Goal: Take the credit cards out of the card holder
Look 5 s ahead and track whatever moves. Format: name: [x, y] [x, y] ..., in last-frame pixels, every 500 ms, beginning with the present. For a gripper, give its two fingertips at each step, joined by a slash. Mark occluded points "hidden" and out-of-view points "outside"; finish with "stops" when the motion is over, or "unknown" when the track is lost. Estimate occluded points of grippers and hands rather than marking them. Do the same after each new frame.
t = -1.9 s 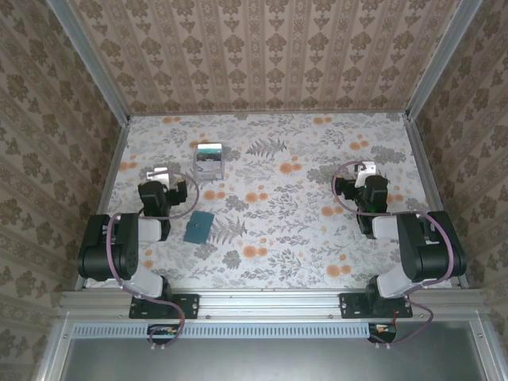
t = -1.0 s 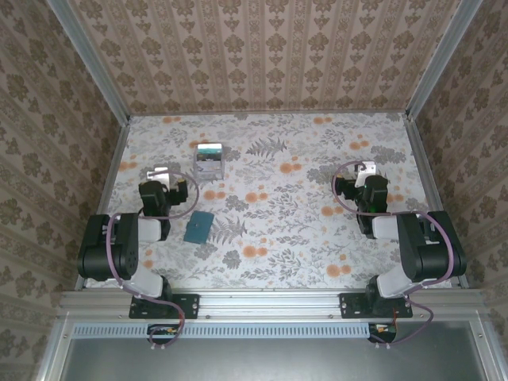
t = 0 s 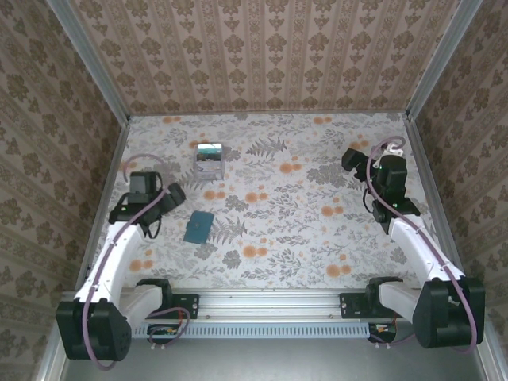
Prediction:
teal card holder: [198, 227] [200, 228] [228, 221] [245, 217] [245, 217] [245, 217] [245, 216] [247, 215] [249, 214] stops
robot's left gripper: [150, 208]/[176, 193] [184, 232]/[210, 223] [219, 224]/[244, 220] [226, 213]/[251, 213] [234, 212]/[245, 216] [237, 210]/[246, 214] [241, 212]/[242, 212] [240, 198]/[240, 198] [243, 207]/[243, 207] [244, 207]/[244, 207] [238, 206]/[238, 206]
robot's right gripper: [350, 151]/[374, 163] [326, 159]/[351, 167] [319, 164]/[345, 170] [309, 169]/[335, 174] [309, 173]/[335, 178] [309, 173]/[335, 179] [309, 173]/[335, 179] [295, 180]/[321, 183] [258, 193]/[272, 197] [253, 202]/[260, 204] [256, 206]/[264, 209]

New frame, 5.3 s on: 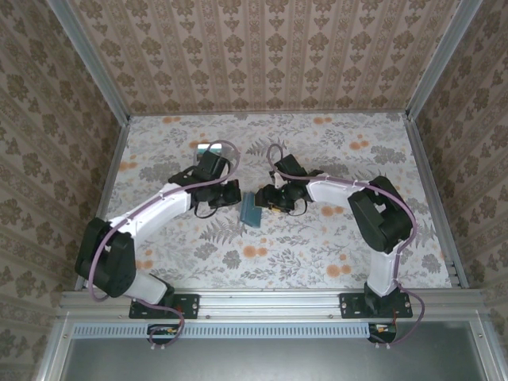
robot's left gripper: [238, 198]/[238, 198] [238, 194]/[238, 194] [237, 193]/[237, 193] [227, 206]/[227, 206] stops
robot's right gripper: [257, 205]/[269, 208] [254, 198]/[265, 201] [261, 203]/[263, 204] [266, 207]/[270, 208] [268, 204]/[272, 206] [263, 204]/[267, 205] [261, 199]/[266, 201] [262, 201]/[266, 203] stops

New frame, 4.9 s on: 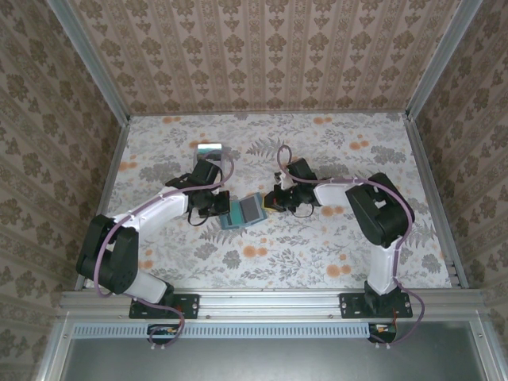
teal card holder: [243, 211] [260, 208] [256, 213] [261, 216] [262, 215] [262, 215] [262, 215] [261, 215] [259, 212] [256, 211] [255, 210]
robot's left gripper: [227, 210]/[227, 210] [245, 206]/[245, 206] [230, 205]/[237, 204] [237, 204]/[248, 202] [249, 212]/[257, 211] [241, 217]/[249, 216] [245, 218]/[252, 217] [248, 215]/[260, 213] [254, 210]/[266, 208] [252, 209]/[263, 207] [237, 213]/[248, 210]
robot's right gripper: [263, 206]/[263, 206] [275, 198]/[276, 198] [268, 206]/[269, 206] [282, 211]/[282, 211] [284, 213]/[284, 213] [284, 212]/[284, 213] [284, 212]/[284, 213] [284, 212]/[284, 213] [283, 212]/[283, 212] [278, 211]/[279, 212] [278, 212]/[278, 212]

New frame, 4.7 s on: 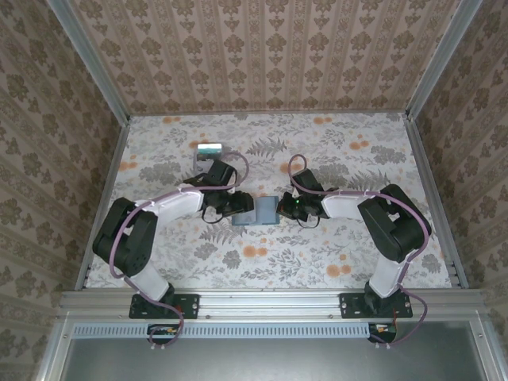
robot's left gripper: [240, 211]/[251, 208] [237, 214]/[248, 212] [243, 217]/[255, 215] [248, 210]/[264, 207] [256, 207]/[270, 206] [261, 208]/[276, 207] [256, 208]/[270, 207] [237, 210]/[242, 209] [235, 212]/[239, 212] stops
robot's right gripper: [278, 212]/[278, 212] [278, 212]/[278, 212] [277, 212]/[278, 212] [277, 212]/[278, 212] [279, 202]/[294, 208] [295, 182]/[320, 191] [301, 177]/[324, 188] [278, 195]/[279, 196] [260, 205]/[262, 206] [254, 209]/[257, 210] [253, 210]/[256, 212]

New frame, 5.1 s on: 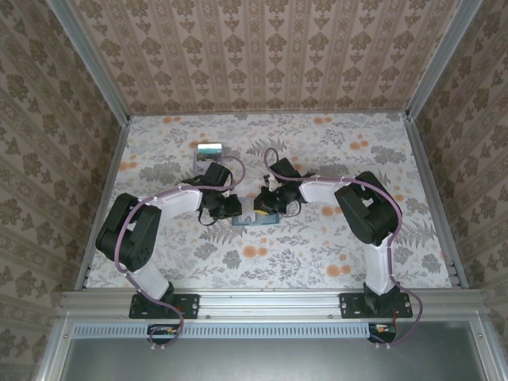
white patterned credit card: [247, 210] [250, 210] [263, 206] [255, 184] [236, 167] [209, 164] hidden hidden hidden [209, 166] [209, 166]
robot's left gripper: [235, 214]/[239, 213] [236, 214]/[236, 214] [236, 214]/[236, 214] [223, 200]/[234, 197] [168, 186]/[194, 174] [146, 209]/[174, 193] [142, 222]/[169, 206] [142, 225]/[170, 209] [142, 226]/[170, 210] [151, 221]/[177, 206] [181, 209]/[203, 198]
robot's right gripper: [254, 210]/[255, 211] [258, 209]/[259, 209] [268, 205]/[268, 205] [270, 187]/[271, 187] [243, 166]/[243, 166] [214, 155]/[214, 154] [211, 160]/[212, 159] [213, 161]/[213, 161] [211, 161]/[213, 157] [219, 161]/[223, 156] [257, 165]/[257, 165]

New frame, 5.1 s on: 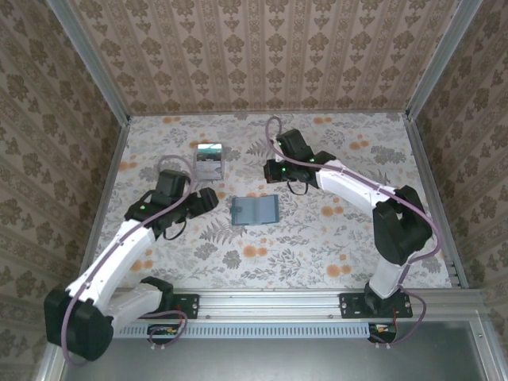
robot's left gripper: [190, 208]/[212, 199] [222, 212]/[241, 206] [236, 211]/[247, 209] [243, 212]/[254, 211] [234, 211]/[245, 209] [239, 213]/[249, 211] [240, 212]/[262, 210] [247, 211]/[268, 209] [254, 210]/[270, 207] [257, 206]/[270, 204] [236, 208]/[244, 206]
robot's right gripper: [266, 172]/[266, 172] [271, 193]/[272, 193] [273, 209]/[274, 209] [274, 210]/[275, 210] [274, 210]/[275, 210] [274, 210]/[274, 210] [274, 210]/[274, 211] [274, 210]/[274, 211] [274, 210]/[274, 210] [274, 210]/[275, 210] [272, 202]/[273, 202]

